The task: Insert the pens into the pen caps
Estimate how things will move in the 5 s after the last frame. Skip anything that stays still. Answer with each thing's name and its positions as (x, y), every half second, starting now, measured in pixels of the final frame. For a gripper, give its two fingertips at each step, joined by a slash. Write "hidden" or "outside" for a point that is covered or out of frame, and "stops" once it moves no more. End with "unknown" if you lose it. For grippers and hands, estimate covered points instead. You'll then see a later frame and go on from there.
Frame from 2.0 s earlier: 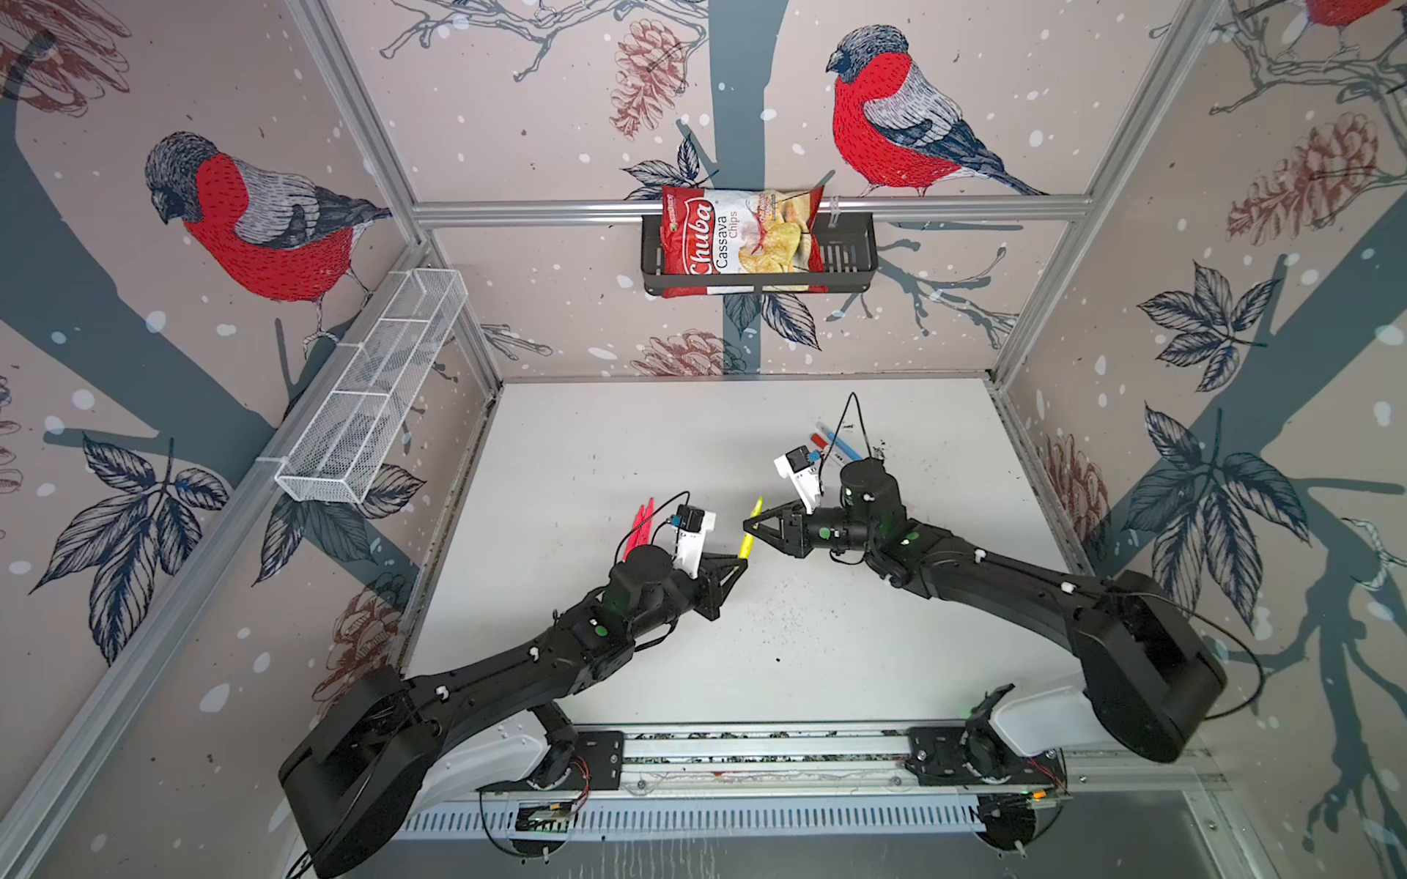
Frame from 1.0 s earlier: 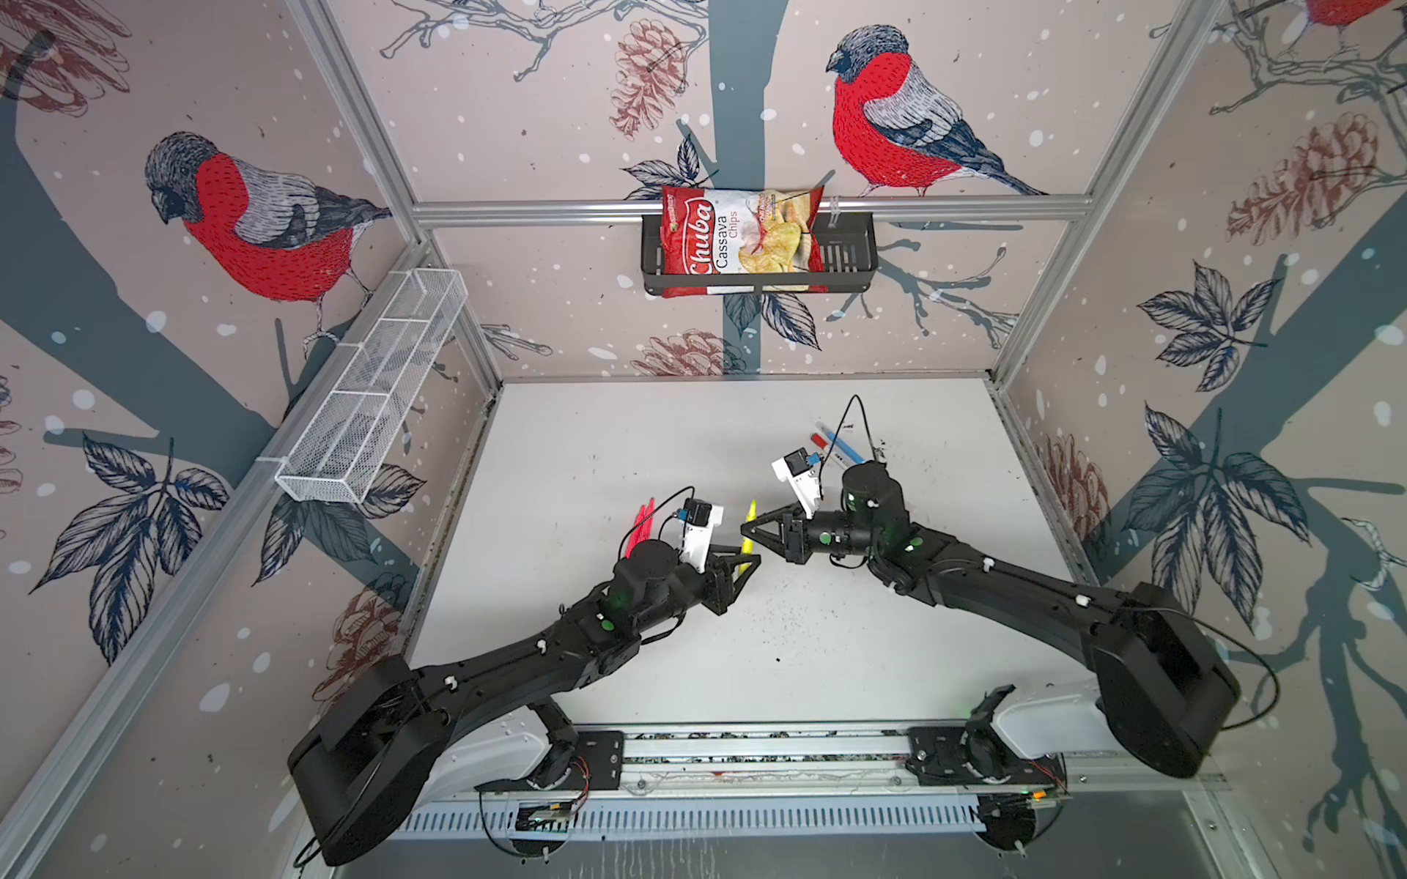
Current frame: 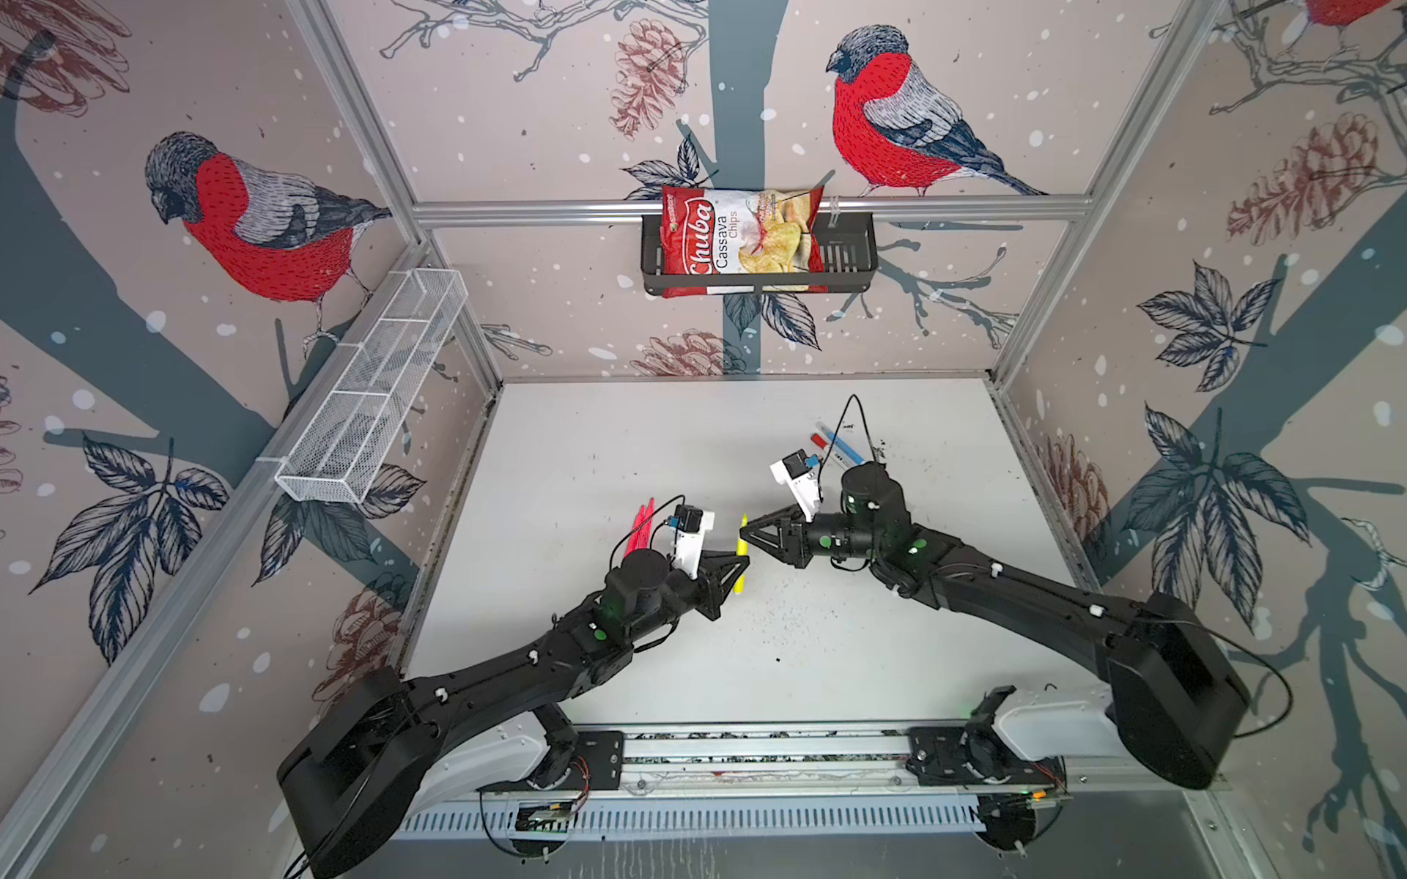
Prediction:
yellow highlighter pen: (741, 554) (736, 552) (740, 550) (741, 549) (734, 548) (724, 547) stops
clear pen cap: hidden hidden hidden hidden hidden (862, 534) (862, 534) (862, 534) hidden hidden (829, 492)
robot's right gripper: (741, 533)/(746, 528) (743, 534)/(753, 524) (733, 540)/(741, 532) (733, 537)/(736, 534) (729, 540)/(742, 527) (826, 501)/(854, 505) (859, 520)/(889, 531) (852, 523)/(876, 530) (853, 526)/(872, 530) (865, 532)/(873, 534) (841, 511)/(847, 512)

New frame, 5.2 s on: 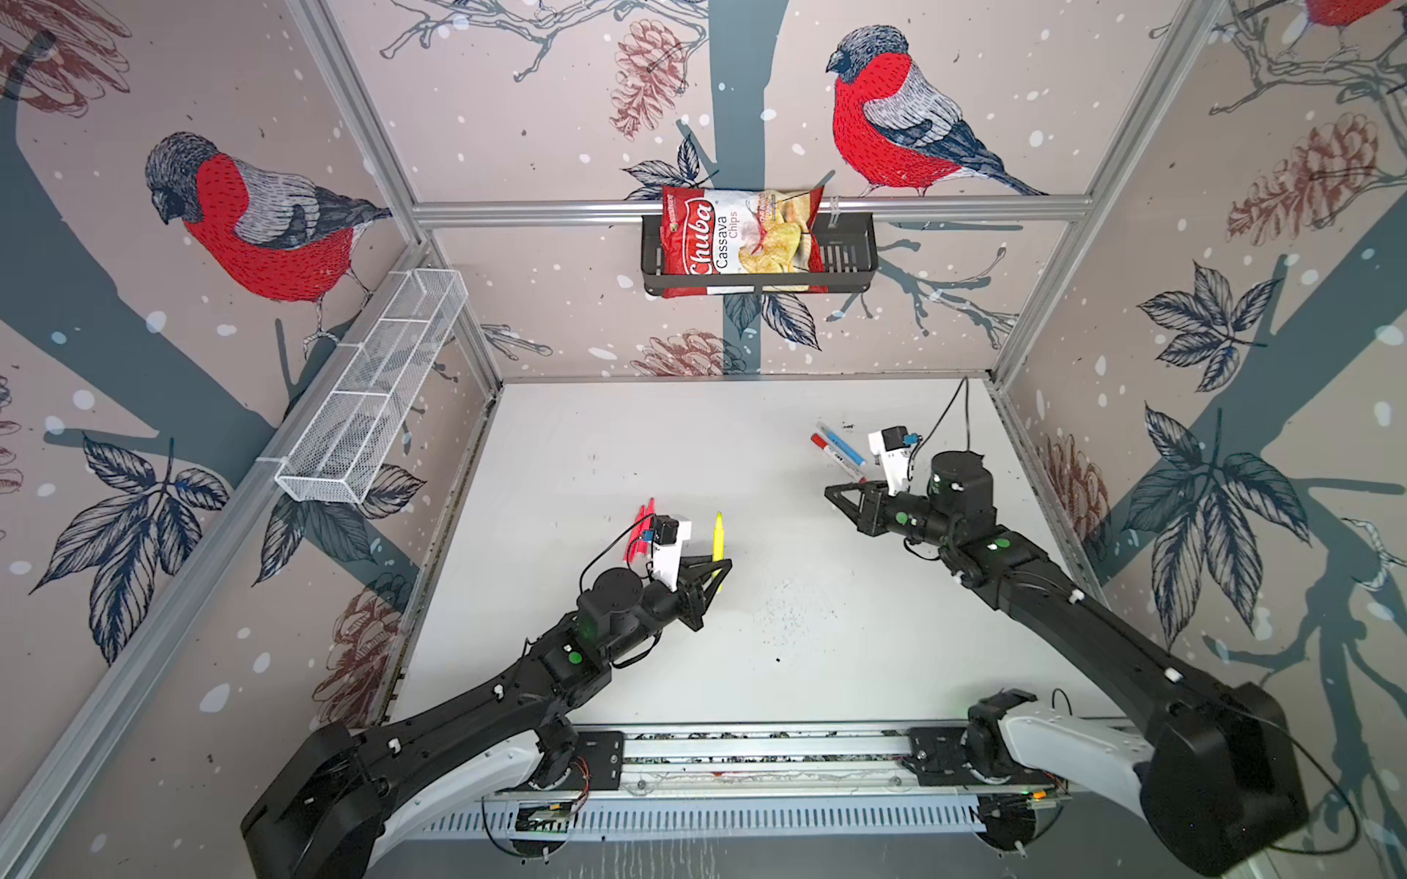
yellow highlighter pen: (717, 554) (762, 569) (786, 568) (792, 570) (795, 566) (798, 563) (796, 562) (791, 561) (785, 563) (776, 565) (769, 570)
clear pen cap: (829, 492) (820, 494) (810, 498) (805, 497) (800, 500) (798, 507) (795, 512) (789, 517) (783, 519) (776, 524) (769, 529)
robot's left gripper: (724, 559)/(730, 562) (772, 581)/(778, 586) (796, 577)/(801, 582) (801, 579)/(806, 585) (805, 575)/(810, 581) (806, 573)/(811, 579) (806, 572)/(811, 578) (802, 565)/(808, 571) (793, 565)/(799, 570) (781, 567)/(786, 572) (776, 569)/(780, 574)
robot's right gripper: (828, 491)/(831, 491) (820, 491)/(821, 488) (810, 496)/(810, 492) (808, 492)/(808, 489) (800, 498)/(801, 494) (797, 504)/(798, 500) (798, 511)/(799, 507) (784, 512)/(786, 508) (780, 518)/(783, 514) (773, 525)/(775, 521) (764, 530)/(766, 525)

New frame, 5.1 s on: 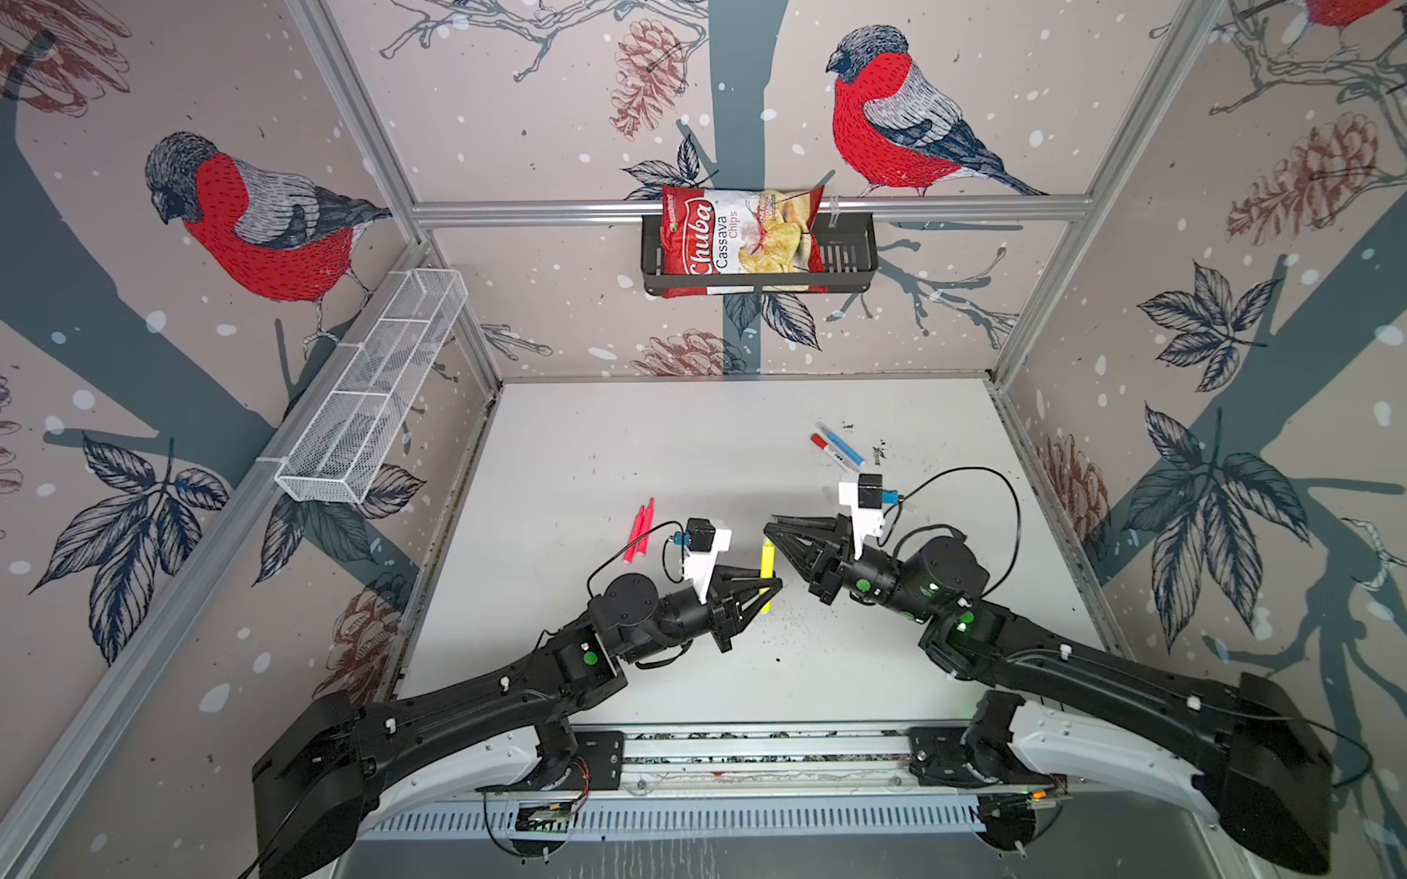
yellow highlighter pen: (767, 571) (767, 567) (754, 545) (758, 543) (764, 545) (771, 535) (786, 522) (808, 512) (820, 510) hidden hidden
clear pen cap: (767, 530) (767, 525) (747, 503) (751, 501) (759, 503) (768, 496) (784, 487) (798, 481) hidden hidden hidden
robot's left gripper: (774, 571)/(779, 576) (775, 568)/(780, 574) (765, 547)/(770, 552) (768, 545)/(773, 550) (772, 549)/(777, 554) (771, 549)/(778, 555) (753, 540)/(770, 553) (735, 541)/(754, 552) (726, 541)/(746, 552) (717, 540)/(737, 550) (712, 541)/(732, 551)
robot's right gripper: (764, 533)/(766, 528) (763, 528)/(766, 523) (790, 532)/(797, 514) (774, 540)/(783, 519) (753, 541)/(759, 527) (752, 534)/(755, 528) (779, 506)/(786, 503) (801, 496)/(809, 494) (820, 485)/(827, 482) (824, 480)/(830, 475) (814, 473)/(819, 468)

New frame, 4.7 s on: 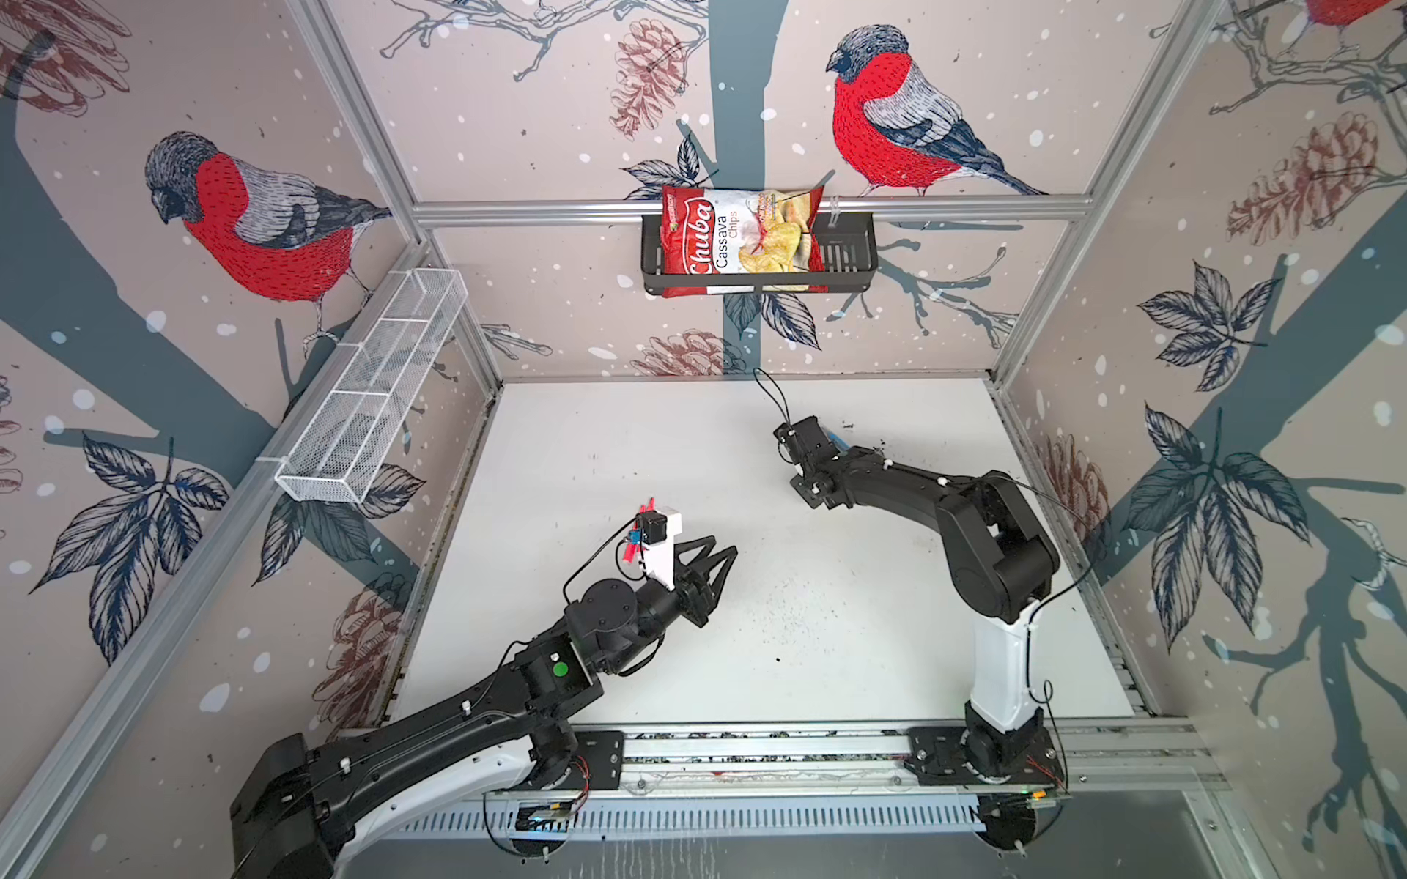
robot's left gripper: (715, 539)/(735, 549) (711, 542)/(731, 552) (712, 542)/(731, 552) (711, 542)/(731, 552) (710, 540)/(731, 549) (703, 534)/(731, 539) (665, 528)/(692, 525) (635, 535)/(660, 529) stops
robot's right gripper: (819, 476)/(825, 471) (814, 475)/(819, 470) (817, 464)/(825, 456) (816, 466)/(826, 457) (808, 463)/(822, 454) (804, 461)/(820, 452) (801, 461)/(822, 451) (801, 466)/(824, 456) (814, 473)/(840, 465) (831, 479)/(857, 476) (833, 483)/(859, 480)

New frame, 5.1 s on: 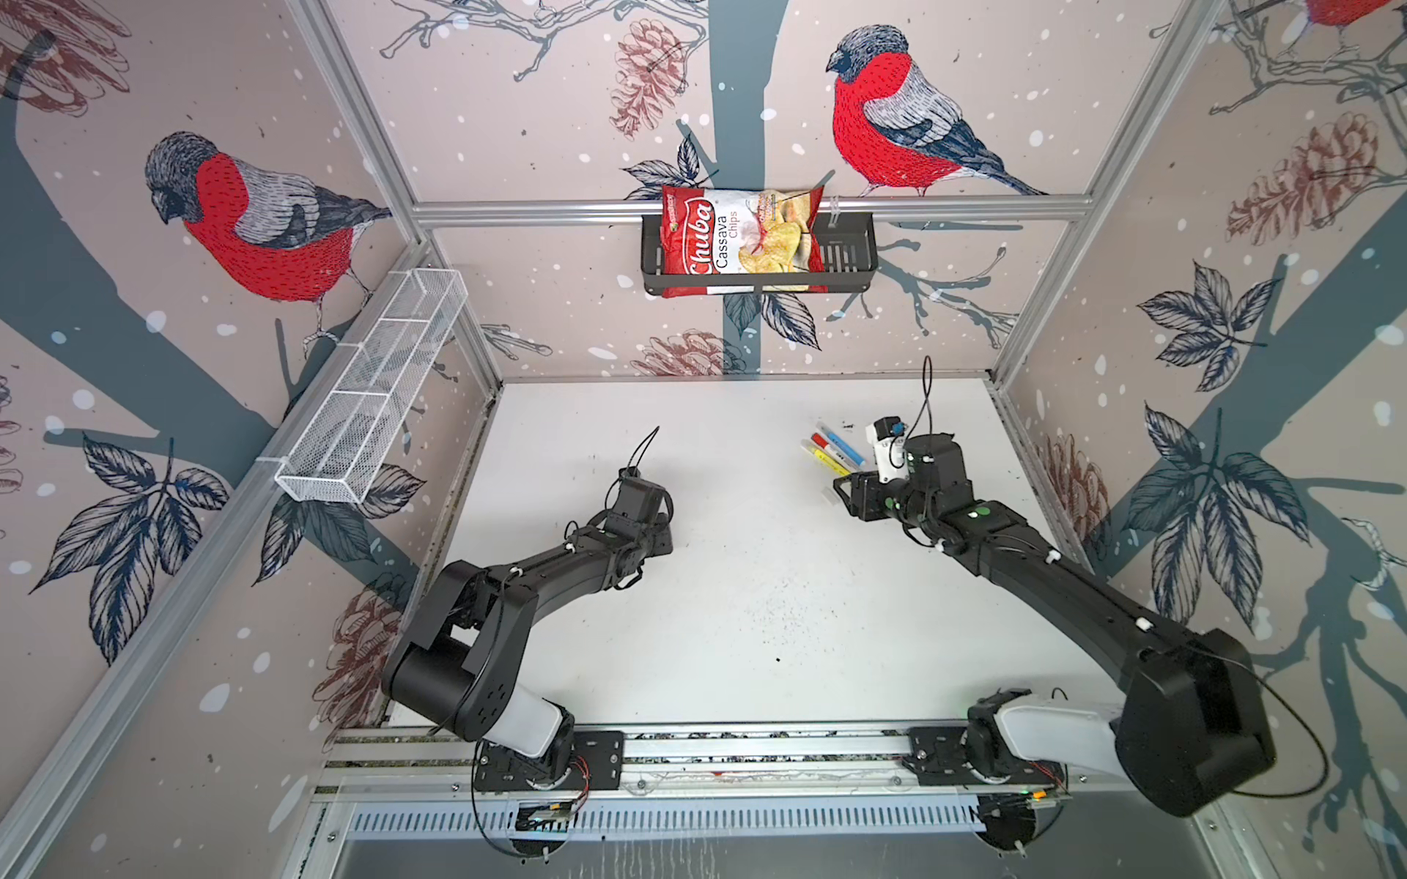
pink highlighter pen: hidden hidden hidden (668, 527) (696, 527) (741, 524) (762, 528) stops
robot's left gripper: (640, 532)/(662, 528) (638, 535)/(660, 531) (647, 544)/(664, 541) (658, 539)/(666, 538) (692, 544)/(698, 545) (732, 543)/(739, 545) (753, 549)/(759, 553) (757, 551)/(770, 558) (763, 550)/(769, 553) stops
robot's right gripper: (835, 483)/(861, 480) (837, 484)/(863, 481) (840, 477)/(866, 475) (841, 475)/(867, 473) (829, 496)/(853, 494) (786, 521)/(805, 518) (760, 521)/(775, 517) (756, 519)/(759, 518) stops

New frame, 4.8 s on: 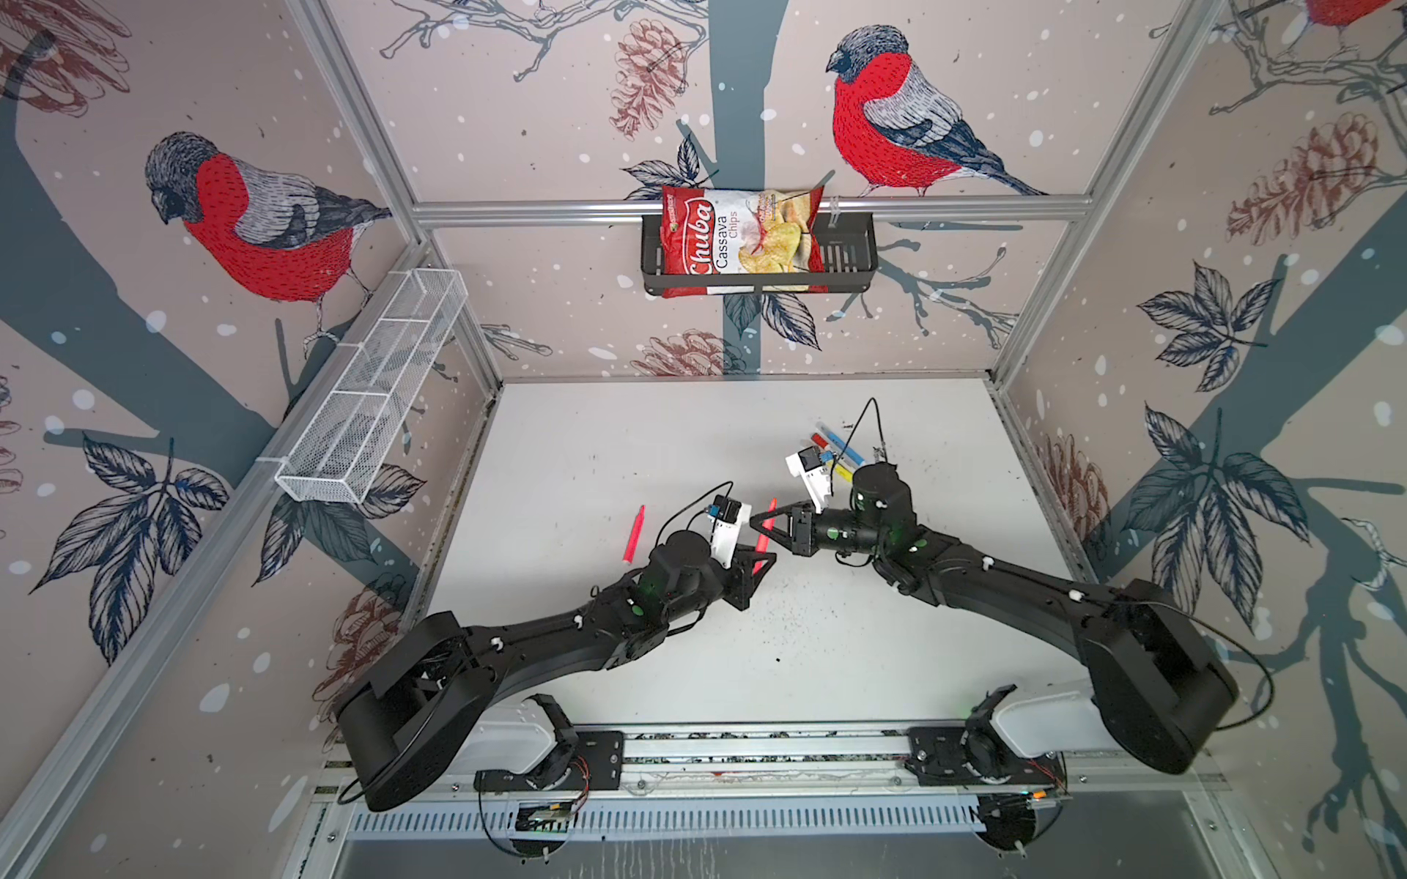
pink highlighter pen: (765, 536) (749, 535) (725, 534) (707, 535) stops
robot's left gripper: (765, 552)/(775, 557) (766, 553)/(772, 556) (721, 549)/(728, 551) (715, 551)/(721, 553) stops
robot's right gripper: (752, 521)/(755, 520) (747, 524)/(756, 519) (800, 487)/(823, 486) (820, 488)/(847, 490) (815, 496)/(840, 497) (785, 511)/(808, 509) (794, 482)/(817, 481) (788, 492)/(811, 490) stops

